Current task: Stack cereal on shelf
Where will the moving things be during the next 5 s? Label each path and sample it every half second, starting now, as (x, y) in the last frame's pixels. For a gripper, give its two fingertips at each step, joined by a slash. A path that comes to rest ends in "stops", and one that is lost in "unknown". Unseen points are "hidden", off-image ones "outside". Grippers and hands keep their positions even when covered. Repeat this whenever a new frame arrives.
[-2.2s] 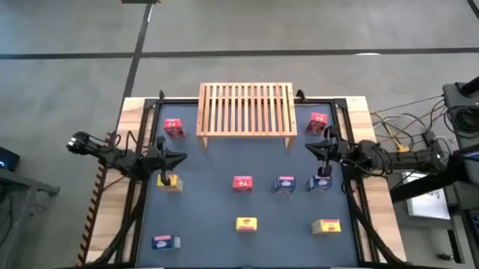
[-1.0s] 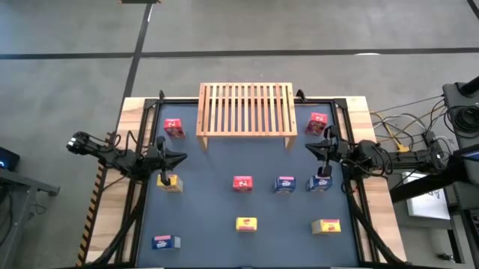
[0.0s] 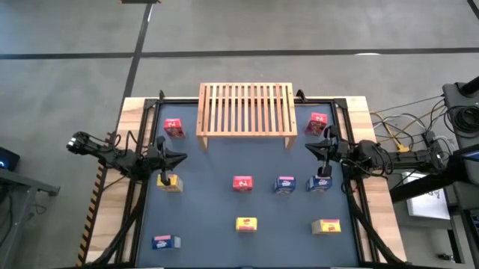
robot's left gripper: (187, 155)/(187, 156) (187, 155)/(187, 156) (187, 155)/(187, 156) (187, 155)/(187, 156) (187, 155)/(187, 156) (187, 155)/(187, 156) (184, 152)/(184, 152) (182, 146)/(182, 146) (173, 142)/(173, 143) (168, 129)/(172, 137) (153, 112)/(161, 123)

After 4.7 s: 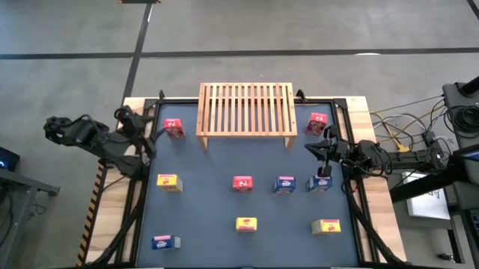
robot's left gripper: (159, 118)/(166, 128) (151, 109)/(159, 119) (166, 115)/(175, 124) (170, 112)/(178, 121) (169, 108)/(176, 119) (171, 116)/(177, 128) (172, 119)/(176, 132) (172, 120)/(176, 130) (171, 127)/(175, 137) (172, 122)/(175, 128) (171, 117)/(174, 123)

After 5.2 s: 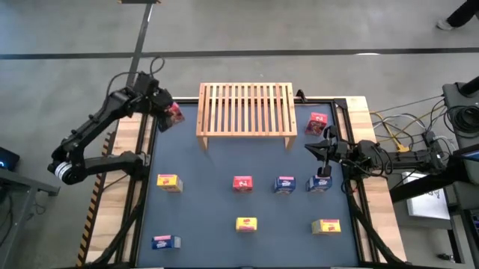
red cereal box: (173, 114) (181, 93) (195, 85) (202, 81) (207, 82) (212, 80) stops
robot's left gripper: (171, 108)/(173, 114) (177, 87)/(179, 93) (193, 79)/(194, 86) (200, 74)/(200, 81) (204, 77)/(203, 83) (212, 72)/(211, 82) (209, 70)/(209, 80) (200, 65)/(201, 76) (182, 75)/(183, 82) (172, 113)/(172, 118) (175, 136)/(176, 140)

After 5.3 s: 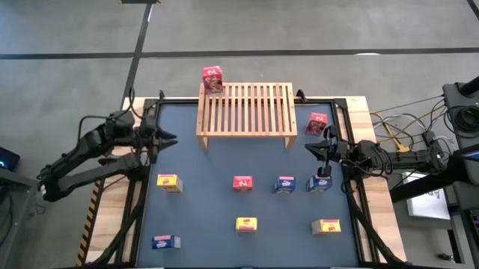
robot's left gripper: (177, 138)/(178, 142) (180, 138)/(180, 141) (182, 137)/(183, 140) (176, 135)/(176, 138) (170, 130)/(171, 134) (172, 129)/(172, 133) (180, 131)/(180, 135) (189, 139)/(189, 143) stops

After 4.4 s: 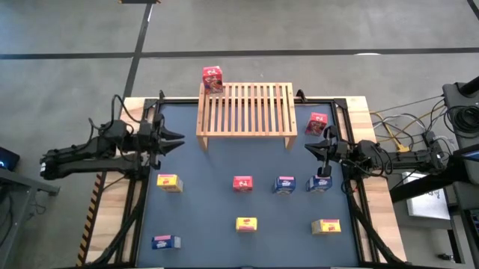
robot's left gripper: (185, 138)/(185, 142) (185, 138)/(185, 142) (187, 140)/(187, 144) (188, 140)/(188, 144) (187, 146)/(186, 150) stops
robot's right gripper: (301, 148)/(301, 148) (301, 148)/(301, 148) (301, 148)/(301, 148) (301, 148)/(301, 148) (301, 148)/(301, 148) (301, 148)/(301, 148) (301, 148)/(301, 148) (301, 148)/(301, 148) (302, 160)/(302, 160) (303, 165)/(303, 165) (304, 137)/(304, 137)

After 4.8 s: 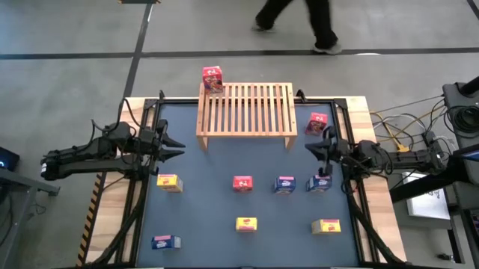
robot's right gripper: (301, 146)/(301, 146) (304, 136)/(304, 136) (304, 136)/(304, 136) (304, 136)/(304, 136) (304, 137)/(304, 137) (298, 138)/(298, 138) (286, 146)/(287, 140) (278, 154)/(279, 146) (277, 155)/(278, 148) (277, 163)/(278, 156) (276, 167)/(277, 160)

